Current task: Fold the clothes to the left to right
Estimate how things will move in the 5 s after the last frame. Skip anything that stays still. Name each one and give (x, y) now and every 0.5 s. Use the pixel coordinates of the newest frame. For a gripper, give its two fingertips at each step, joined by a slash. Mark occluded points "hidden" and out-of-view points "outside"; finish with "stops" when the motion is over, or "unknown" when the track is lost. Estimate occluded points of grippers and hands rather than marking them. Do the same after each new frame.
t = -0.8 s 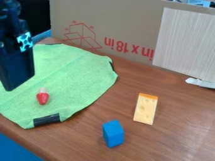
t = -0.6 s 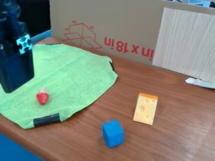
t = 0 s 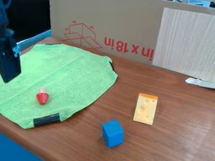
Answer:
black robot gripper: (13, 77)/(0, 72) (13, 68)/(1, 64) (24, 54)/(15, 51) (34, 40)/(28, 37) (44, 38)/(39, 34) (51, 36)/(46, 32) (52, 36)/(47, 31) (50, 38)/(45, 33) (49, 41)/(44, 36) (49, 45)/(44, 40) (49, 48)/(45, 43)

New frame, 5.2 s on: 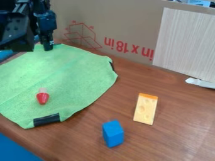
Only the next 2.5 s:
green cloth: (50, 81) (51, 78) (51, 74) (51, 78) (51, 89) (52, 91)
black robot gripper: (48, 50)/(45, 45) (47, 40)/(45, 37) (46, 31)/(44, 29) (49, 43)/(47, 42) (48, 71)/(47, 69) (44, 77)/(43, 75)

